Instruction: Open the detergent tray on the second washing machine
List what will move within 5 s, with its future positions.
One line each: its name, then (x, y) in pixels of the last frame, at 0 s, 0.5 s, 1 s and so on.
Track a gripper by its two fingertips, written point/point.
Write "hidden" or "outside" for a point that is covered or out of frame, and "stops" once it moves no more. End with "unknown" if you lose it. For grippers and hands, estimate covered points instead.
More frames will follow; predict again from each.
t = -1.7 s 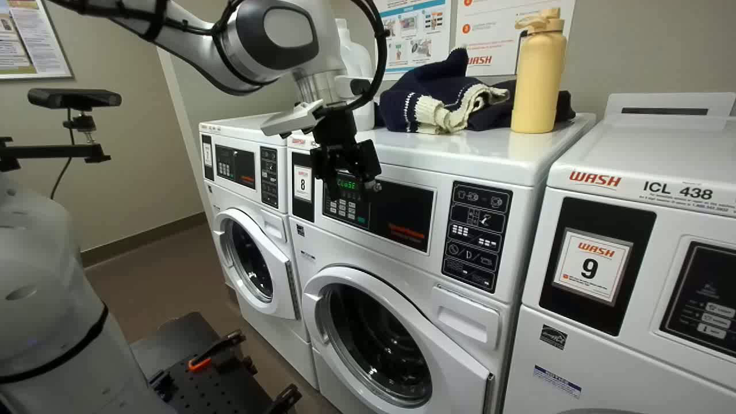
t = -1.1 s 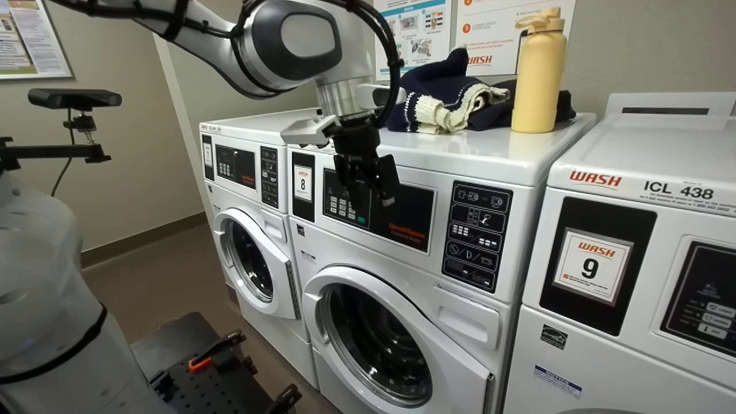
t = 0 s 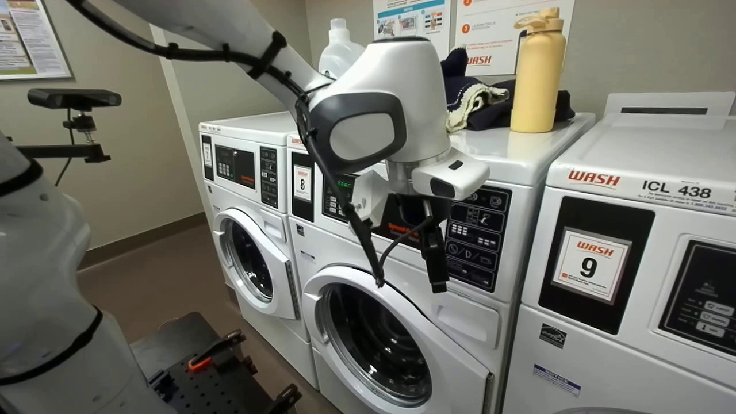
gripper: (441, 288)/(431, 253) (446, 314)/(447, 272) (446, 325)/(453, 282) (444, 338)/(454, 294) (446, 343)/(457, 299) (451, 348)/(463, 304) (455, 346)/(467, 302) (453, 348)/(466, 303) (449, 345)/(463, 301) stops

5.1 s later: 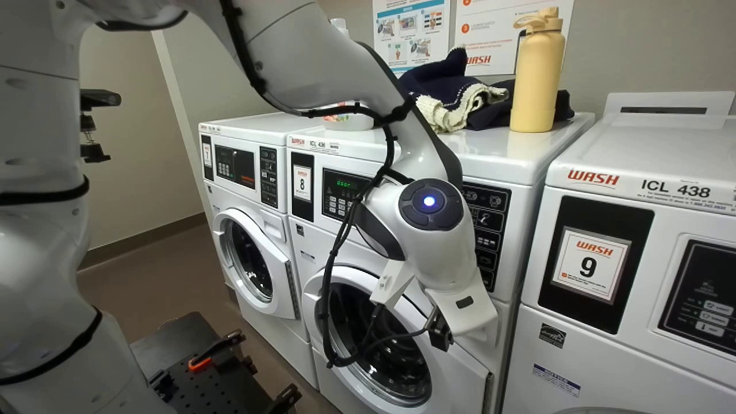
white detergent tray: (466, 319) (466, 319) (466, 319) (466, 319) (466, 319) (466, 319) (465, 319) (460, 324) (456, 328) stops
gripper: (448, 342)/(462, 300) (447, 343)/(461, 301) (447, 343)/(461, 302) (448, 345)/(460, 303) (449, 346)/(460, 304) (450, 347)/(460, 305) (449, 346)/(460, 306) (447, 350)/(458, 310) (440, 365)/(452, 325) (443, 372)/(455, 332) (437, 381)/(450, 340)

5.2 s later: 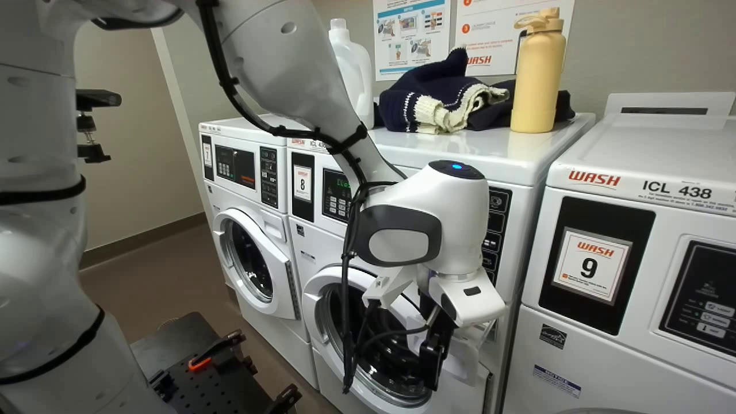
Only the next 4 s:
gripper: (433, 386)/(447, 345) (430, 387)/(445, 347) (430, 386)/(445, 346) (429, 385)/(445, 345) (428, 380)/(446, 339) (443, 373)/(460, 330) (461, 332)/(471, 290) (439, 269)/(444, 237) (410, 228)/(414, 205)

